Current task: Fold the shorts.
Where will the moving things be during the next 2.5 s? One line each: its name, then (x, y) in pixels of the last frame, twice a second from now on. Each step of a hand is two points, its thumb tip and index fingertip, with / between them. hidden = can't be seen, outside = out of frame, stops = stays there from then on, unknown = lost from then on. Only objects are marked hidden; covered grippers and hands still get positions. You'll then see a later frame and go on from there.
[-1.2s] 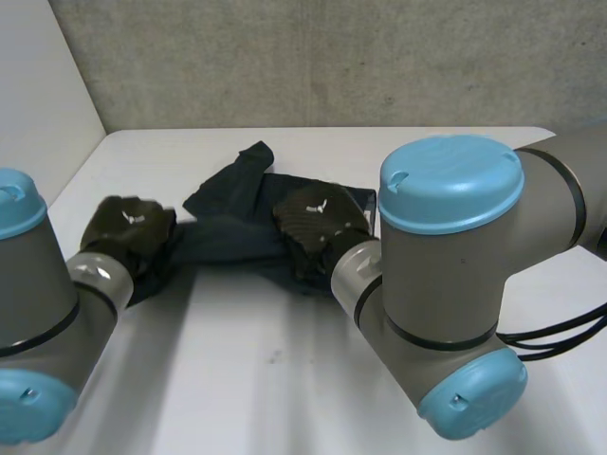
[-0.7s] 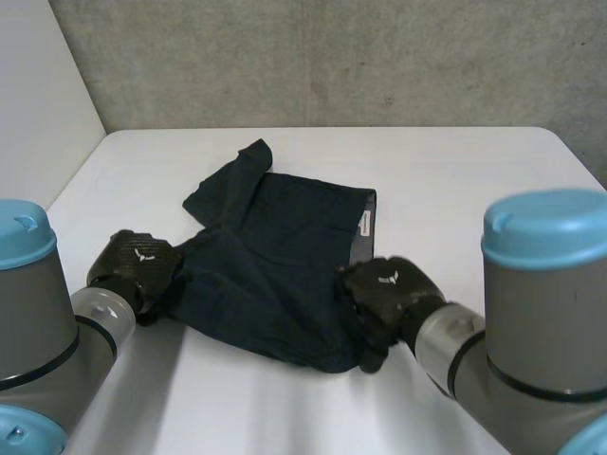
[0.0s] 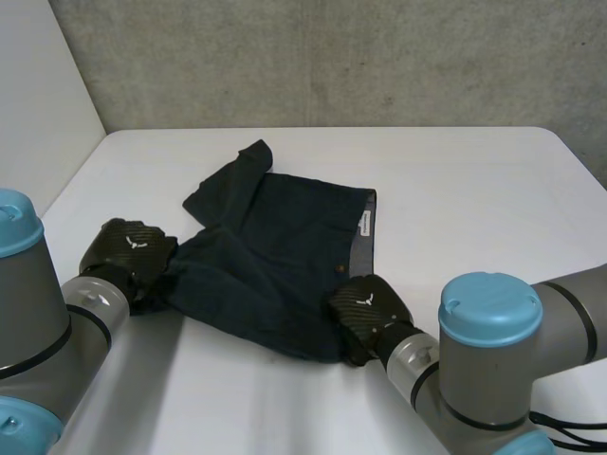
dark navy shorts: (270, 260) (287, 270) (304, 181) (296, 108) (286, 240) (292, 300)
left robot hand: (168, 277)/(169, 256) (176, 296)/(178, 277) outside outside (197, 275)/(193, 255) (203, 366)/(197, 347)
right robot hand: (340, 328)/(334, 310) (393, 288)/(385, 271) outside outside (376, 269)/(371, 250) (400, 360)/(396, 343)

